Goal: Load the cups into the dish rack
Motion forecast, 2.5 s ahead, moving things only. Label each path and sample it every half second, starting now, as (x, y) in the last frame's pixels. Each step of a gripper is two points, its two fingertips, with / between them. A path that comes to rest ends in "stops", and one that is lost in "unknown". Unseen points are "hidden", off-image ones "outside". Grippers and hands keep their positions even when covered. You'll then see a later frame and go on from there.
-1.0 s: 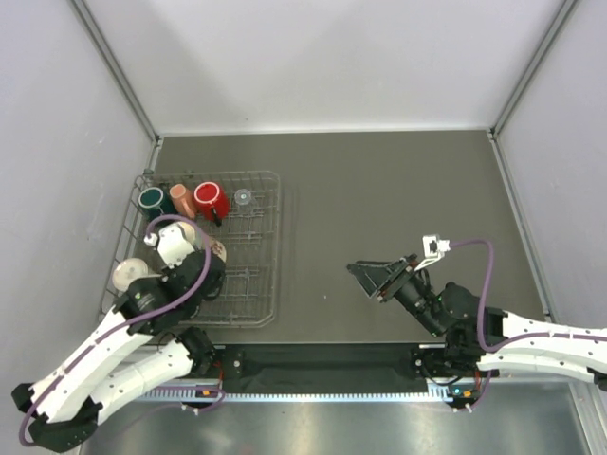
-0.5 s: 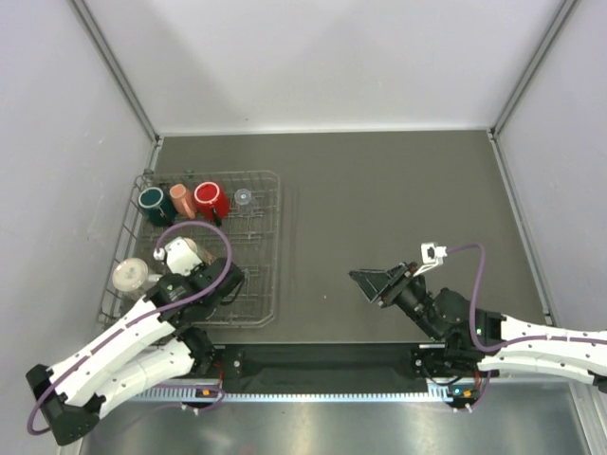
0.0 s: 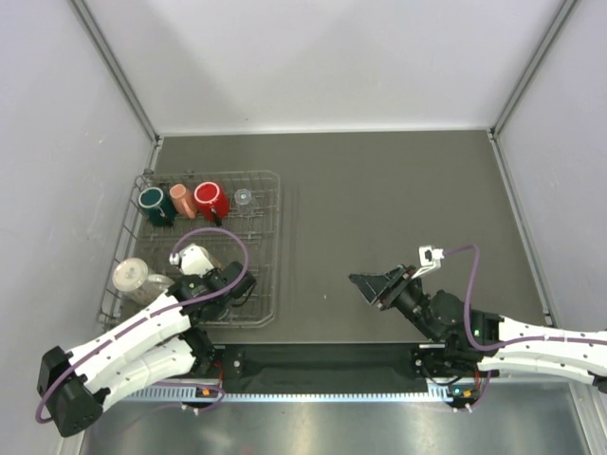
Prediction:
robot's left gripper: (216, 293)/(220, 290) (218, 295)/(222, 292) (215, 295)/(226, 287) (215, 293)/(232, 279) (254, 280)/(268, 267) (309, 279)/(315, 280)
robot's right gripper: (351, 275)/(359, 274) (353, 277)/(360, 277) (353, 277)/(360, 277) (353, 277)/(360, 278) (362, 278)/(372, 279) (382, 280)/(409, 289)

